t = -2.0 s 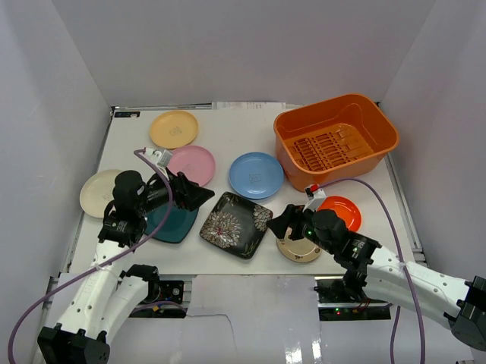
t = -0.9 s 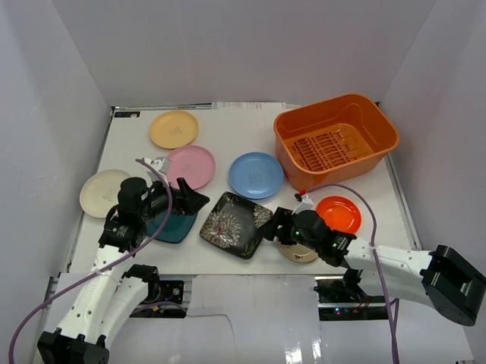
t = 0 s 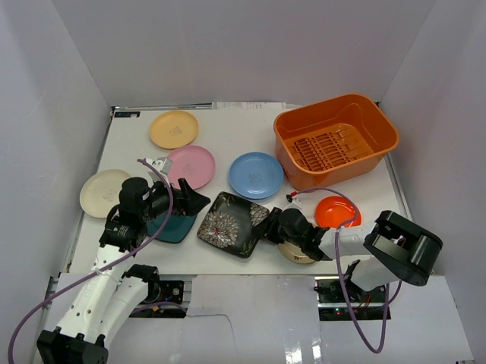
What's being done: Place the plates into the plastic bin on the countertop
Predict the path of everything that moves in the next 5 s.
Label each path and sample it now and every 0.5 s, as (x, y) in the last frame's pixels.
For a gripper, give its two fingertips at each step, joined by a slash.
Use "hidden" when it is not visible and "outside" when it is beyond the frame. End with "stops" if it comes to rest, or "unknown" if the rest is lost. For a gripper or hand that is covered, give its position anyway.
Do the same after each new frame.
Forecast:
black floral square plate: (233, 224) (244, 226) (280, 142) (327, 120) (333, 131) (328, 145) stops
teal square plate: (172, 218) (172, 218) (172, 218) (172, 218) (172, 218) (172, 218) (172, 218) (172, 218) (172, 218) (172, 218) (183, 218)
robot's left gripper: (192, 197)/(210, 199) (192, 197)/(209, 199) (190, 196)/(208, 199) (196, 200)/(214, 207) (198, 203)/(216, 211) (199, 204)/(217, 212) (200, 205)/(218, 212) (180, 182)/(203, 186) (171, 180)/(195, 181) (177, 182)/(200, 183) (176, 181)/(200, 183)
robot's right gripper: (253, 228)/(257, 230) (268, 226)/(269, 226) (312, 131)/(313, 131) (359, 119)/(360, 119) (353, 131)/(354, 132) (346, 140)/(355, 145) (338, 127)/(358, 135) (255, 168)/(260, 167) (197, 215)/(211, 217) (187, 205)/(194, 207) (201, 212)/(201, 212)

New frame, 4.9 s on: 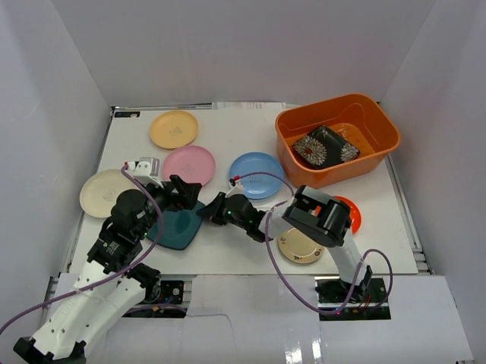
teal square plate: (176, 222) (223, 194) (326, 114) (329, 131) (331, 142) (332, 148) (323, 146) (318, 153) stops
pink round plate: (189, 168) (189, 168) (189, 168) (189, 168) (189, 168) (189, 168) (189, 168) (189, 168) (191, 168) (191, 172) (176, 158)
robot's left gripper: (177, 181)/(200, 183) (172, 180)/(195, 181) (174, 181)/(197, 180) (183, 188)/(205, 184) (184, 197)/(203, 185) (169, 199)/(184, 183) (169, 193)/(182, 179) (169, 189)/(179, 179) (172, 181)/(173, 181) (166, 183)/(166, 183) (151, 173)/(151, 173)
robot's right gripper: (198, 212)/(198, 212) (249, 182)/(249, 182) (352, 116)/(352, 116) (351, 138)/(352, 138) (352, 128)/(361, 137) (344, 137)/(362, 149) (330, 134)/(352, 140) (325, 150)/(348, 152) (319, 132)/(343, 132) (239, 176)/(250, 162) (239, 200)/(245, 192)

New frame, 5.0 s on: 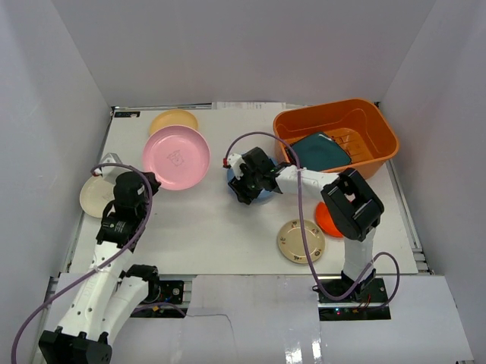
blue round plate: (254, 176) (256, 166) (312, 147) (327, 147) (321, 151) (321, 151) (321, 151) hidden hidden hidden hidden
pink round plate: (176, 158) (180, 149) (207, 147) (241, 141) (278, 139) (313, 140) (325, 148) stops
robot's left gripper: (151, 173)/(151, 173) (145, 164)/(145, 164) (175, 157)/(175, 157) (215, 145)/(215, 145) (254, 135)/(254, 135) (303, 125)/(303, 125) (294, 131)/(316, 130) (225, 131)/(248, 126) (139, 202)/(150, 184) (121, 224)/(123, 201) (122, 216)/(121, 206)
robot's right gripper: (239, 200)/(245, 192) (225, 162)/(225, 162) (308, 117)/(308, 117) (297, 141)/(311, 138) (349, 106)/(357, 108) (337, 128)/(340, 128) (338, 130)/(342, 131) (292, 140)/(297, 139) (205, 156)/(216, 149) (183, 141)/(202, 137) (200, 137)/(218, 141)

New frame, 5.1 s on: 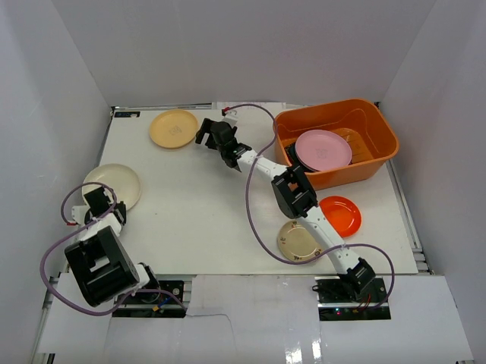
cream round plate: (112, 189) (134, 182) (158, 178) (178, 170) (195, 158) (212, 146) (287, 114) (334, 131) (324, 149) stops
yellow round plate: (173, 129) (173, 129) (173, 129) (173, 129) (173, 129) (173, 129) (173, 129) (173, 129) (173, 129) (179, 138) (224, 159)
robot's left gripper: (123, 213)/(123, 210) (131, 207)/(131, 207) (147, 203)/(147, 203) (170, 192)/(170, 192) (185, 187)/(185, 187) (183, 182)/(193, 170) (189, 146)/(201, 134) (161, 164)/(172, 147) (160, 148)/(166, 137) (165, 153)/(165, 153) (200, 171)/(200, 171)
robot's right gripper: (198, 134)/(216, 139) (197, 132)/(208, 136) (196, 142)/(213, 144) (193, 134)/(212, 128) (228, 159)/(229, 159) (238, 146)/(238, 146) (308, 116)/(308, 116) (363, 139)/(363, 139) (352, 137)/(366, 146) (285, 130)/(306, 128) (238, 153)/(258, 145)

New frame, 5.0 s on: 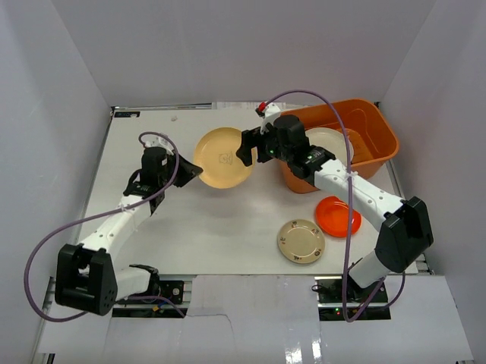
yellow round plate: (223, 158) (227, 170) (275, 158) (324, 147) stops
small red-orange plate: (338, 216) (338, 216) (338, 216) (338, 216) (338, 216) (338, 216) (338, 216) (333, 211) (305, 227) (284, 182) (318, 145)
small beige patterned plate: (301, 241) (301, 241) (301, 241) (301, 241) (301, 241) (301, 241) (295, 245) (283, 237) (255, 193) (231, 161) (244, 162)
robot's left gripper: (200, 169)/(200, 169) (202, 179)/(202, 179) (208, 195)/(220, 189) (257, 217)/(270, 217) (274, 226)/(286, 228) (280, 233)/(286, 234) (277, 234)/(277, 234) (265, 227)/(265, 227) (233, 188)/(233, 188) (204, 162)/(204, 162) (220, 163)/(220, 163)
robot's right gripper: (238, 152)/(258, 144) (252, 156)/(253, 156) (348, 115)/(348, 115) (354, 140)/(364, 147) (369, 145)/(379, 153) (365, 203)/(378, 219) (351, 218)/(358, 227) (351, 220)/(351, 221) (326, 231)/(326, 231) (300, 184)/(300, 184) (346, 137)/(346, 137)

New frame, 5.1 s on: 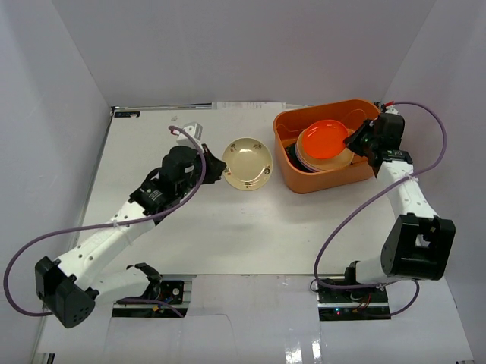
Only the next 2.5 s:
small red-orange plate: (326, 139) (322, 144) (321, 149) stops
small beige patterned plate: (248, 164) (277, 143) (308, 119) (317, 138) (319, 146) (319, 146)
robot's left gripper: (224, 163)/(224, 163) (251, 137)/(251, 137) (286, 118)/(286, 118) (300, 130)/(300, 130) (299, 131)/(320, 129) (223, 119)/(248, 124)
robot's right gripper: (345, 140)/(345, 140) (338, 138)/(349, 146) (350, 100)/(368, 112) (337, 109)/(355, 118) (334, 114)/(351, 121) (327, 134)/(346, 133)

